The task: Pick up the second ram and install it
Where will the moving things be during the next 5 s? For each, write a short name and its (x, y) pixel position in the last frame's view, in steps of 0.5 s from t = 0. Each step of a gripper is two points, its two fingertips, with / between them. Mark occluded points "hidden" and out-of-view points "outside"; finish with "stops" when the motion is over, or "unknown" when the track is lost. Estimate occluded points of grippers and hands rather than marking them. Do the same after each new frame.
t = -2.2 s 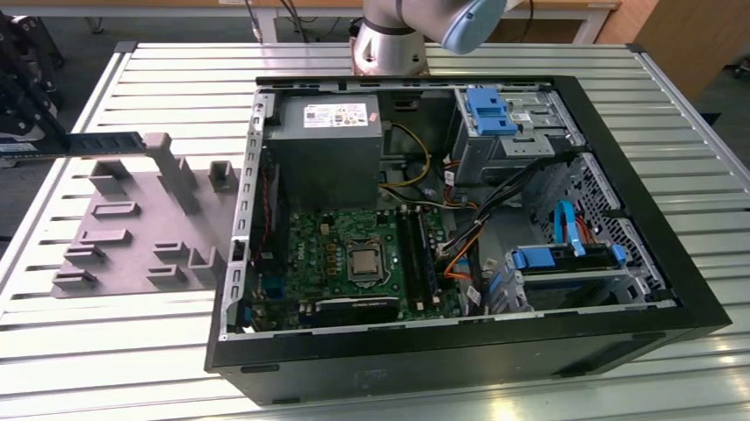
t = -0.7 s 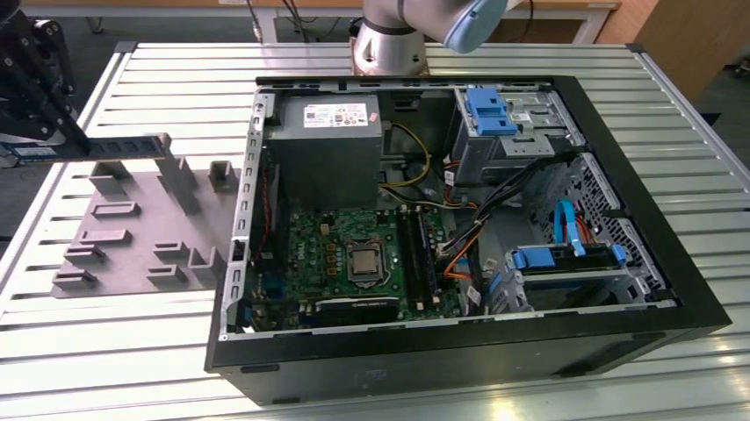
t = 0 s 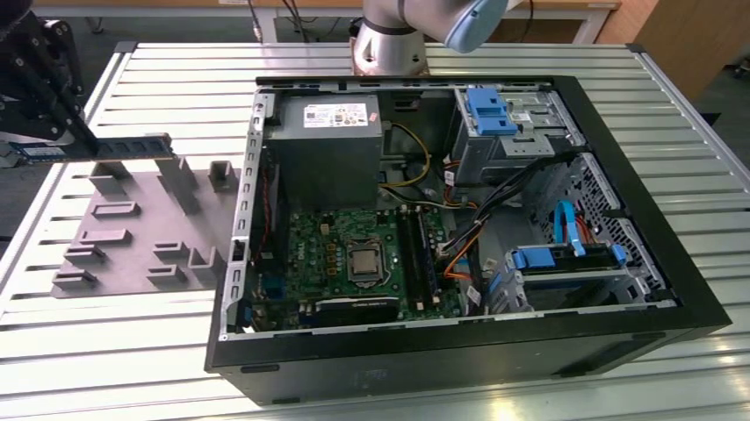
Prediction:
blue RAM stick: (95, 150) (101, 150) (106, 150) (110, 150) (113, 150) (117, 149) (121, 149) (122, 149) (125, 150) (130, 150) (136, 150)
gripper: (84, 169)/(82, 172) (90, 169)/(89, 172) (94, 168)/(93, 172) (97, 168)/(96, 172) (101, 168)/(100, 172) (107, 168)/(105, 171) (109, 168)/(108, 171) (110, 168)/(108, 172) (113, 169)/(111, 172) (118, 169)/(117, 172) (125, 168)/(123, 172)

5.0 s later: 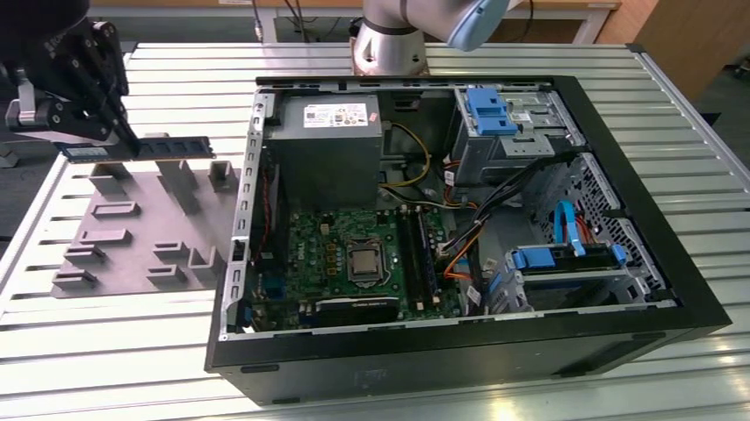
blue RAM stick: (136, 150) (142, 149) (148, 149) (155, 149) (160, 149) (165, 149) (171, 148) (175, 148) (180, 147) (185, 147) (190, 147)
gripper: (125, 168)/(123, 172) (132, 168)/(131, 172) (137, 168)/(136, 171) (143, 168)/(142, 171) (149, 167)/(148, 171) (154, 167)/(153, 171) (160, 167)/(158, 170) (164, 167)/(163, 170) (169, 166)/(168, 170) (174, 166)/(173, 169) (179, 166)/(178, 169)

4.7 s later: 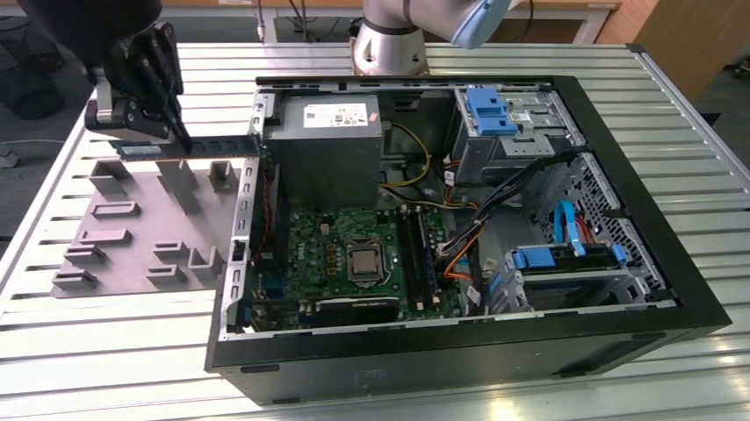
blue RAM stick: (187, 147) (192, 147) (196, 147) (201, 147) (205, 147) (208, 147) (212, 147) (216, 147) (220, 147) (225, 147) (230, 147)
gripper: (176, 166)/(175, 169) (181, 166)/(180, 169) (185, 165)/(184, 169) (189, 165)/(188, 169) (193, 165)/(192, 169) (197, 165)/(196, 168) (201, 165)/(200, 168) (205, 164)/(204, 168) (209, 164)/(208, 168) (213, 164)/(213, 167) (218, 164)/(217, 167)

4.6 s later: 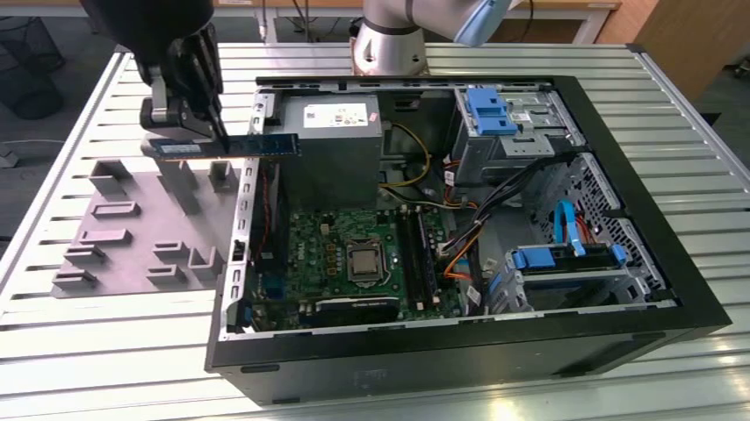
blue RAM stick: (226, 147) (231, 147) (236, 147) (240, 146) (247, 146) (253, 146) (258, 146) (262, 146) (267, 146) (271, 146) (276, 146)
gripper: (214, 164)/(214, 167) (219, 164)/(218, 167) (223, 163)/(223, 167) (229, 163)/(228, 166) (235, 163)/(234, 166) (242, 162)/(241, 166) (247, 163)/(247, 166) (251, 162)/(250, 166) (254, 162)/(254, 166) (259, 162)/(258, 165) (264, 162)/(263, 165)

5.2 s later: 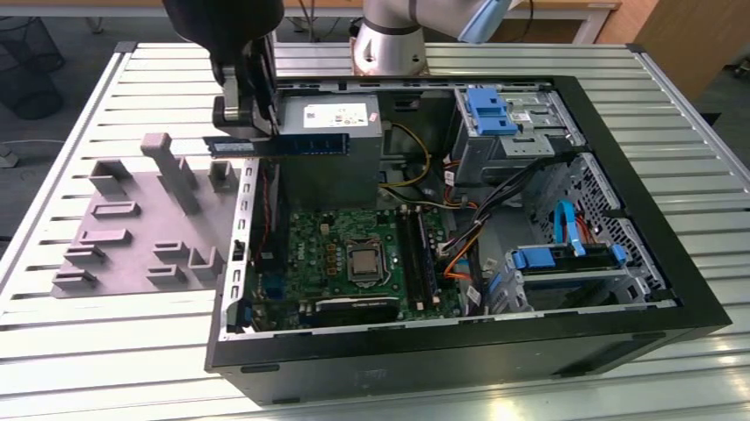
blue RAM stick: (278, 146) (283, 145) (286, 145) (289, 145) (293, 145) (298, 145) (302, 145) (306, 145) (312, 145) (318, 144) (323, 144)
gripper: (266, 162)/(265, 165) (271, 161)/(270, 165) (274, 161)/(273, 165) (277, 161)/(277, 164) (282, 161)/(281, 164) (286, 160)/(286, 164) (290, 160)/(290, 164) (295, 160)/(294, 163) (301, 160)/(301, 163) (307, 159)/(307, 163) (311, 159)/(311, 163)

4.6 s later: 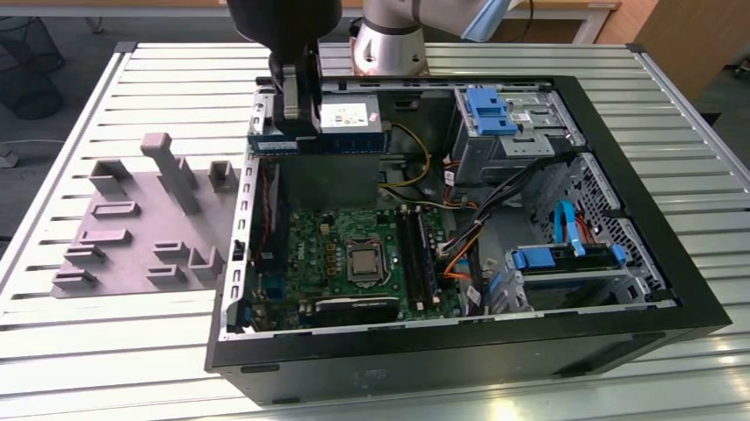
blue RAM stick: (319, 144) (324, 144) (328, 144) (333, 144) (340, 144) (349, 144) (359, 144) (369, 145) (376, 145) (385, 145) (395, 145)
gripper: (308, 159)/(307, 163) (312, 159)/(312, 162) (316, 159)/(316, 162) (320, 159)/(320, 162) (330, 158)/(330, 162) (338, 158)/(338, 162) (350, 158)/(350, 161) (360, 158)/(360, 161) (368, 158)/(368, 161) (376, 158)/(377, 161) (386, 158)/(386, 161)

